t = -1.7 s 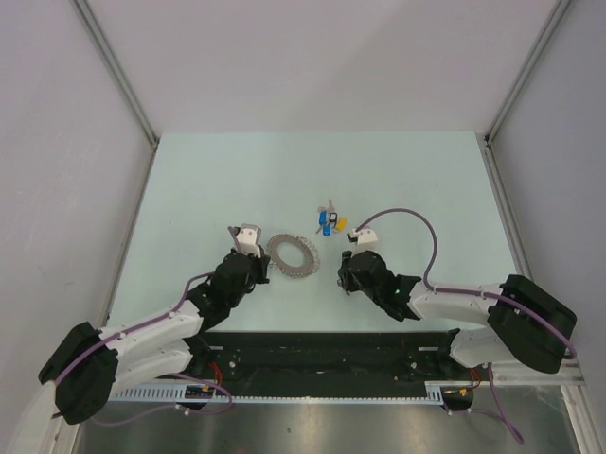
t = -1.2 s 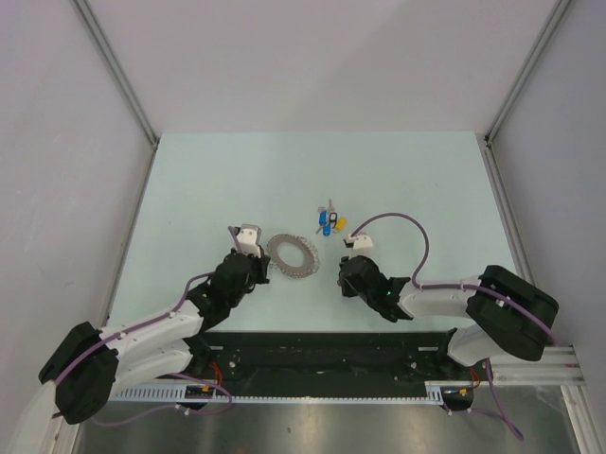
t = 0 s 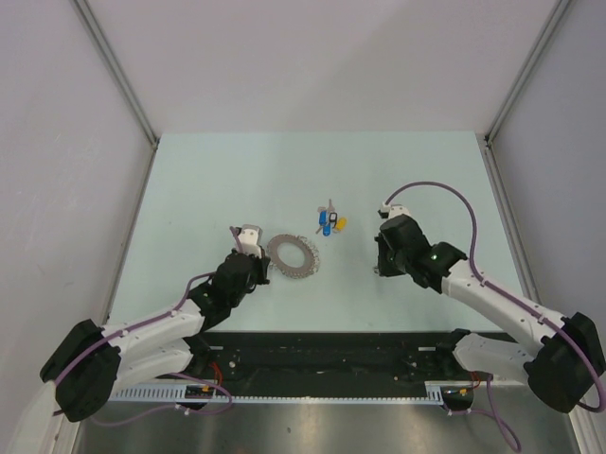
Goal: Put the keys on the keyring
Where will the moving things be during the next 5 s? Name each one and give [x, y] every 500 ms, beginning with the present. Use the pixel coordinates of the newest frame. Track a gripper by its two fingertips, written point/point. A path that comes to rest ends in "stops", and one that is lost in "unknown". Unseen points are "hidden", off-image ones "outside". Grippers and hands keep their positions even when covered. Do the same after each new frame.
key with black tag: [379, 271] [358, 282] [341, 281] [338, 276] [337, 274] [337, 274] [337, 274] [336, 273] [336, 271] [342, 269] [341, 283]
robot's left gripper: [268, 257]/[268, 257] [268, 258]/[268, 258] [268, 258]/[268, 258] [268, 258]/[268, 258] [268, 258]/[268, 258] [268, 258]/[268, 258] [268, 258]/[268, 258] [268, 258]/[268, 258] [268, 258]/[268, 258] [273, 256]/[273, 256] [288, 262]/[288, 262]
robot's right gripper: [380, 265]/[380, 265] [362, 281]/[362, 281] [340, 274]/[340, 274] [334, 267]/[336, 265] [334, 261]/[339, 257] [339, 271]/[342, 269] [335, 271]/[337, 269] [337, 272]/[338, 271] [339, 270]/[339, 270] [345, 263]/[345, 263] [340, 278]/[340, 278]

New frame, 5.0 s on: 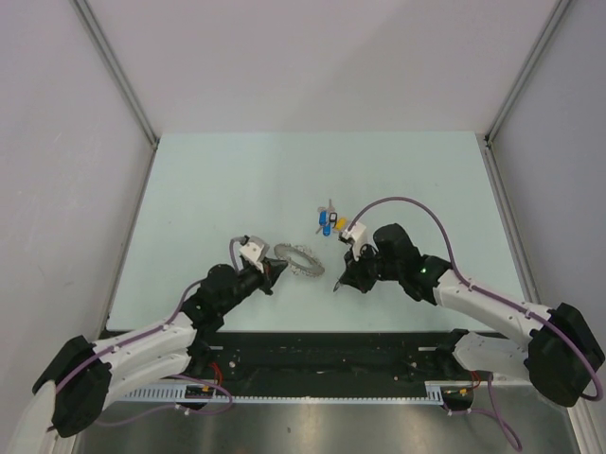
metal disc with keyrings: [299, 259] [295, 258] [290, 257] stops
key with black tag: [341, 283] [347, 279] [353, 275] [356, 272] [355, 272] [354, 271] [354, 271] [353, 271] [353, 271] [353, 271] [352, 264]
robot's left gripper: [287, 261]/[287, 261] [291, 261]/[291, 261] [272, 252]/[272, 252] stops
robot's right gripper: [340, 279]/[340, 279] [346, 270]/[346, 270] [379, 266]/[379, 266] [357, 267]/[357, 267] [340, 263]/[344, 256] [356, 262]/[360, 258] [352, 263]/[357, 260] [352, 263]/[354, 262] stops

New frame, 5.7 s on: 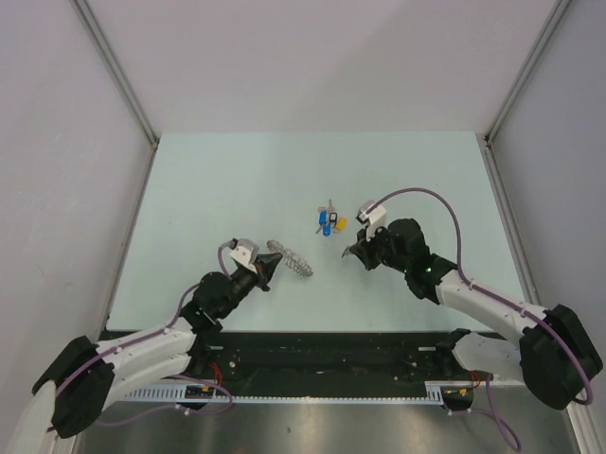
metal disc with keyrings: [290, 258] [317, 256] [333, 250] [325, 269] [325, 272] [332, 270] [327, 267] [325, 265] [333, 274] [327, 273] [329, 276]
key with black tag: [349, 252] [351, 237] [350, 244] [342, 250] [342, 251] [342, 255] [341, 255] [341, 255] [347, 265] stops
robot's left gripper: [281, 254]/[281, 254] [323, 236]/[323, 236] [325, 237]/[325, 237] [329, 255]/[329, 255] [329, 256]/[329, 256] [329, 252]/[329, 252] [329, 251]/[329, 251] [329, 252]/[329, 252] [331, 260]/[331, 260] [332, 264]/[332, 264] [333, 266]/[333, 266]
robot's right gripper: [351, 248]/[351, 248] [353, 227]/[353, 227] [354, 237]/[354, 237] [343, 246]/[343, 246] [343, 250]/[343, 250] [341, 256]/[341, 256] [342, 253]/[342, 253] [342, 252]/[342, 252] [348, 262]/[348, 262] [347, 265]/[347, 265] [345, 266]/[345, 266]

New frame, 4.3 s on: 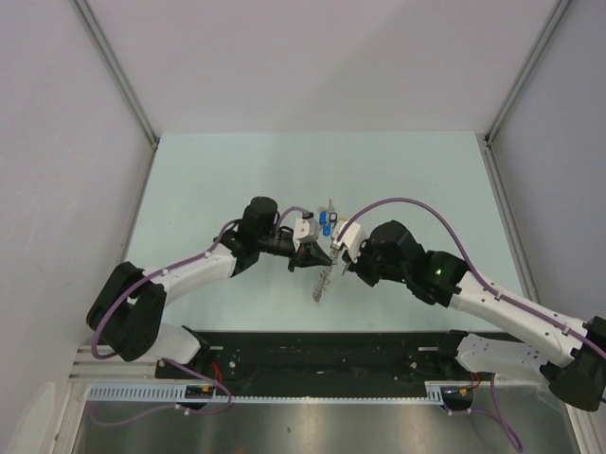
metal disc with keyrings: [327, 272] [328, 275] [329, 276] [329, 276] [330, 276] [330, 276] [332, 278] [333, 285] stops

